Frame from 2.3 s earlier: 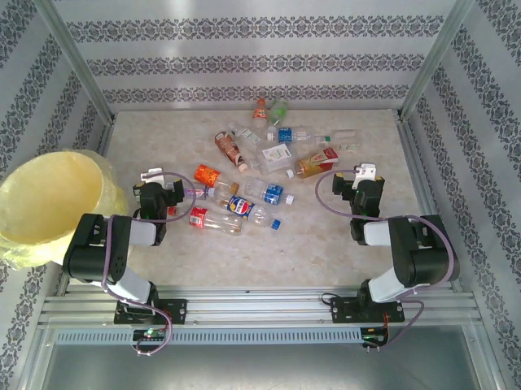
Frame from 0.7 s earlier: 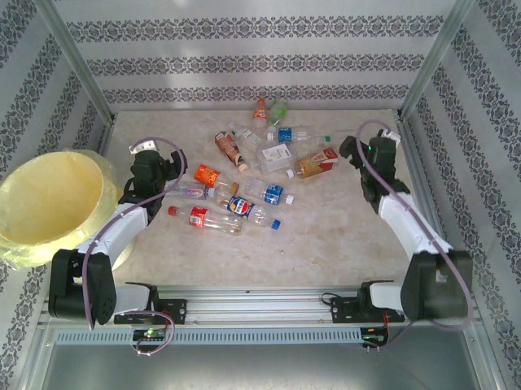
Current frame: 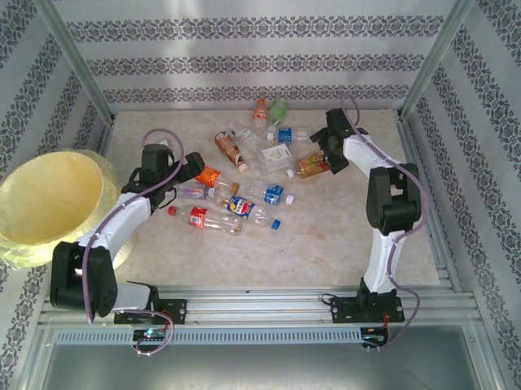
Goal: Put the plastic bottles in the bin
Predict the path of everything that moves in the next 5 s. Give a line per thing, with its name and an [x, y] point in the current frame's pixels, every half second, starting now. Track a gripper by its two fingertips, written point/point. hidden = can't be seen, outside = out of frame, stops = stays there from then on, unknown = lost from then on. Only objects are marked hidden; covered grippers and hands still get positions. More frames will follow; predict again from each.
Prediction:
amber tea bottle with red label: [315, 164] [315, 164] [317, 167] [304, 161] [291, 155] [263, 151] [174, 152] [85, 154] [60, 166] [71, 170] [77, 164]
white bin with yellow liner: [60, 211] [60, 211] [60, 211] [60, 211] [60, 211] [60, 211] [61, 211] [62, 211] [62, 211] [67, 210] [73, 207]
robot's left gripper: [175, 171]/[199, 161] [179, 171]/[204, 163] [216, 159]/[239, 160] [262, 155]/[280, 163] [275, 158]/[291, 168] [273, 154]/[286, 162] [208, 137]/[229, 141] [88, 146]/[115, 139] [58, 195]/[80, 179] [80, 186]/[97, 170] [83, 182]/[101, 163]
robot's right gripper: [319, 143]/[333, 165] [320, 151]/[332, 168] [325, 152]/[334, 165] [305, 137]/[315, 148] [286, 133]/[296, 142] [282, 128]/[298, 143] [304, 109]/[318, 123] [303, 114]/[319, 125] [300, 112]/[316, 123] [300, 114]/[317, 125] [301, 116]/[318, 126]

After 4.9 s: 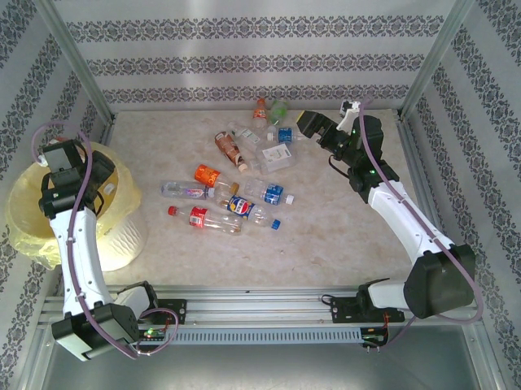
amber tea bottle with red label: [77, 164] [87, 189] [96, 214] hidden [95, 218] stops
clear bottle with green neck band: hidden hidden [339, 141] [339, 141] [340, 141] [343, 142] [346, 143] [340, 145] [299, 150] [278, 150] [272, 148]
robot's left gripper: [84, 181]/[101, 163] [78, 189]/[102, 163] [100, 167]/[125, 146] [184, 143]/[211, 135] [196, 149]/[223, 142] [194, 151]/[222, 145] [205, 156]/[231, 152] [236, 162]/[259, 162] [264, 162]/[283, 166] [271, 156]/[288, 163] [277, 151]/[288, 155]
robot's right gripper: [301, 115]/[318, 126] [302, 118]/[321, 129] [331, 130]/[350, 148] [345, 133]/[357, 156] [351, 119]/[360, 141] [348, 131]/[357, 150] [354, 134]/[360, 145] [355, 128]/[361, 141] [302, 132]/[312, 140] [285, 138]/[294, 145] [275, 132]/[284, 140]

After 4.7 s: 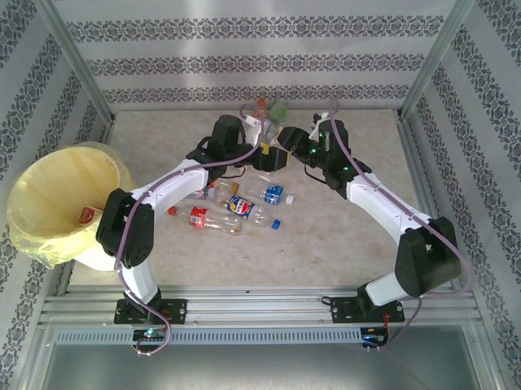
clear bottle with green neck band: [274, 148] [271, 149] [262, 145] hidden hidden hidden hidden hidden hidden hidden hidden
robot's left gripper: [274, 151]/[290, 158] [277, 150]/[288, 154] [264, 147]/[277, 150] [189, 133]/[208, 131] [107, 132]/[129, 126] [35, 195]/[52, 180] [33, 223]/[51, 199] [63, 191]/[89, 162] [175, 139]/[200, 127] [185, 147]/[208, 130] [181, 151]/[204, 132]
robot's right gripper: [280, 135]/[288, 142] [274, 130]/[285, 141] [289, 115]/[303, 131] [314, 122]/[328, 139] [307, 117]/[321, 132] [306, 105]/[320, 119] [305, 107]/[320, 120] [299, 123]/[319, 135] [269, 184]/[294, 186] [255, 227]/[273, 214] [258, 224]/[270, 214]

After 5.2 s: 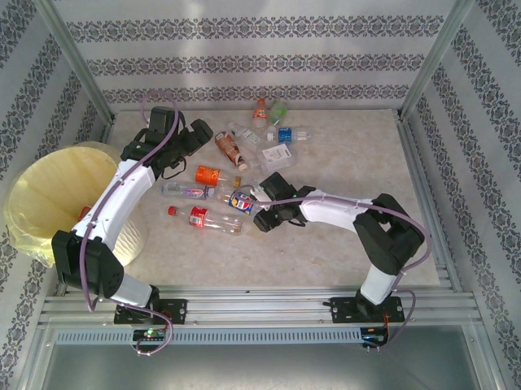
Pepsi bottle with blue cap: [247, 206] [252, 176] [252, 169] [249, 168] [240, 162] [203, 143] [116, 138] [77, 138] hidden hidden [94, 214]
robot's left gripper: [183, 152]/[206, 133] [212, 157]/[231, 144] [240, 152]/[256, 144] [243, 148]/[253, 144] [232, 142]/[243, 137] [186, 119]/[199, 112] [88, 117]/[110, 107] [32, 147]/[55, 136] [47, 185]/[64, 172] [50, 187]/[73, 164] [65, 167]/[90, 138]
robot's right gripper: [260, 222]/[271, 213] [259, 198]/[272, 192] [254, 189]/[266, 186] [249, 194]/[264, 189] [252, 187]/[273, 176] [285, 164]/[313, 159] [284, 164]/[311, 161] [281, 160]/[307, 158] [282, 162]/[309, 160] [284, 164]/[310, 162] [286, 165]/[313, 165]

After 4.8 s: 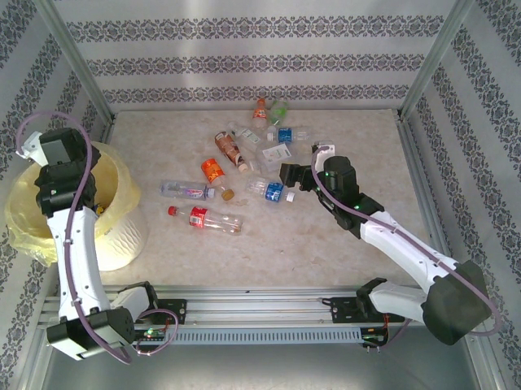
water bottle with blue label and white cap: [269, 190] [269, 190] [269, 190] [269, 190] [268, 189] [267, 189] [270, 164] [268, 147] [259, 148] [256, 148] [253, 149]
robot's left gripper: [53, 176]/[77, 149] [102, 149]/[126, 125] [177, 128]/[200, 114] [203, 135]/[226, 122] [201, 142]/[224, 128] [201, 148]/[224, 134] [208, 148]/[229, 136] [227, 138]/[243, 133] [247, 141]/[261, 137] [252, 132]/[265, 128] [254, 133]/[263, 130]
robot's right gripper: [285, 164]/[311, 163] [291, 171]/[318, 171] [282, 193]/[305, 178] [281, 201]/[295, 182] [271, 204]/[279, 184] [272, 203]/[277, 189] [269, 182]/[279, 168] [262, 161]/[275, 154] [251, 164]/[262, 159] [248, 166]/[258, 160] [245, 166]/[259, 160]

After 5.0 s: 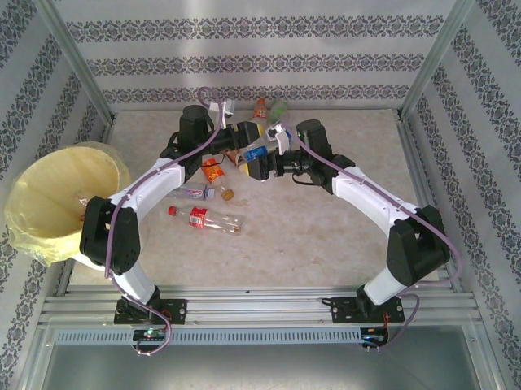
water bottle with blue label and white cap: [253, 149] [211, 132] [186, 122] hidden hidden [66, 195] [67, 200] [65, 213] stops
robot's left gripper: [254, 133]/[263, 131] [215, 119]/[231, 115] [135, 100]/[159, 96] [37, 120]/[62, 109] [18, 194]/[37, 177] [24, 219]/[48, 194] [46, 189]/[74, 159] [138, 126]/[171, 112] [224, 123]/[250, 117] [225, 136]/[250, 129] [216, 139]/[243, 131]
robot's right gripper: [245, 166]/[259, 160] [276, 145]/[298, 140] [292, 138]/[317, 136] [290, 136]/[315, 136] [284, 131]/[309, 130] [282, 132]/[306, 132] [281, 132]/[305, 133] [283, 131]/[307, 132] [286, 134]/[310, 139] [276, 133]/[299, 140] [270, 150]/[295, 153]

